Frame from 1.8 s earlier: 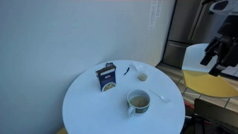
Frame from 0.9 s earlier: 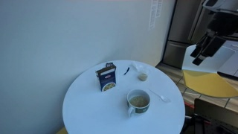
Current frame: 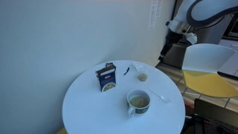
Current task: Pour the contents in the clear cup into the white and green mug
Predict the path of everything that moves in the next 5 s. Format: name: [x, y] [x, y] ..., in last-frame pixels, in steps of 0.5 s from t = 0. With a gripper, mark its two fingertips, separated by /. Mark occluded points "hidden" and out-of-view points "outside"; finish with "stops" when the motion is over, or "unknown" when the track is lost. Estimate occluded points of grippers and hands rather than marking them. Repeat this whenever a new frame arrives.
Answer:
clear plastic cup: [143, 75] [143, 75] [143, 75] [143, 75] [143, 75] [141, 74] [142, 74] [145, 73] [147, 73] [149, 74] [146, 75]
gripper: [163, 55]/[160, 60] [160, 57]/[156, 61] [150, 65]/[144, 67] [151, 68]/[144, 70] [149, 69]/[144, 71] [145, 71]/[144, 71] [142, 70]/[142, 70] [144, 63]/[144, 64] [147, 67]/[147, 67] [147, 68]/[147, 68] [144, 69]/[144, 70]

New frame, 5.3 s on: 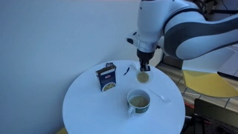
clear plastic cup: [144, 76] [138, 81] [137, 82] [137, 79] [138, 79] [138, 80] [139, 81] [140, 82] hidden hidden hidden
gripper: [141, 70]/[142, 71] [136, 73]/[137, 74] [136, 74]/[136, 74] [135, 70]/[135, 70] [136, 70]/[136, 71] [136, 73]/[136, 74] [136, 75]/[137, 76] [138, 75]/[138, 75] [137, 75]/[137, 76] [135, 75]/[135, 76] [134, 75]/[134, 76]

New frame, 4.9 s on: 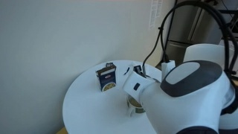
clear plastic cup: hidden hidden hidden [140, 80] [147, 67] [151, 61] [155, 55] [159, 49] [160, 47] [160, 50] [159, 54]
gripper: [134, 75]/[134, 76] [134, 75]/[134, 75] [136, 77]/[136, 78] [140, 73]/[140, 74] [148, 60]/[147, 61] [152, 56]/[152, 56] [157, 52]/[156, 52] [165, 46]/[164, 46] [165, 45]/[164, 45] [166, 47]/[166, 47] [163, 54]/[163, 54]

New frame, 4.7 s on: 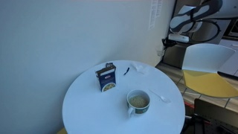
clear plastic cup: [160, 51] [158, 55] [157, 58] hidden hidden hidden hidden hidden hidden hidden hidden
gripper: [165, 49]/[165, 49] [162, 55]/[162, 55] [160, 58]/[159, 58] [160, 57]/[155, 56] [166, 49]/[157, 48] [174, 45]/[165, 45] [168, 56]/[160, 57] [168, 58]/[160, 61] [157, 68]/[149, 71] [155, 77]/[147, 81] [154, 80]/[146, 85]

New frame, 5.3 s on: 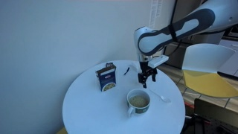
white plastic spoon: [161, 96] [161, 96] [161, 96] [161, 96] [160, 97] [159, 96] [156, 85] [148, 74] [137, 78] [134, 87] [134, 91]
gripper: [154, 82]/[145, 88] [154, 85]/[146, 91] [154, 88]/[147, 93] [155, 89]/[148, 94] [153, 91]/[150, 94] [152, 92]/[151, 93] [150, 80]/[149, 81] [145, 64]/[144, 64] [131, 68]/[131, 69] [128, 78]/[127, 79] [129, 82]/[129, 83]

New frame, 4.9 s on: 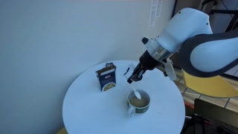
white plastic spoon: [134, 90] [134, 93] [134, 94] [134, 94] [134, 96] [135, 98] [136, 97] [136, 98] [138, 99] [137, 96] [136, 97]
gripper: [129, 81]/[129, 82] [129, 85]/[129, 86] [129, 89]/[129, 90] [129, 86]/[129, 87] [129, 89]/[129, 90] [131, 93]/[131, 95] [132, 90]/[132, 92] [132, 92]/[132, 93] [135, 94]/[135, 95] [132, 88]/[132, 89] [131, 90]/[131, 91]

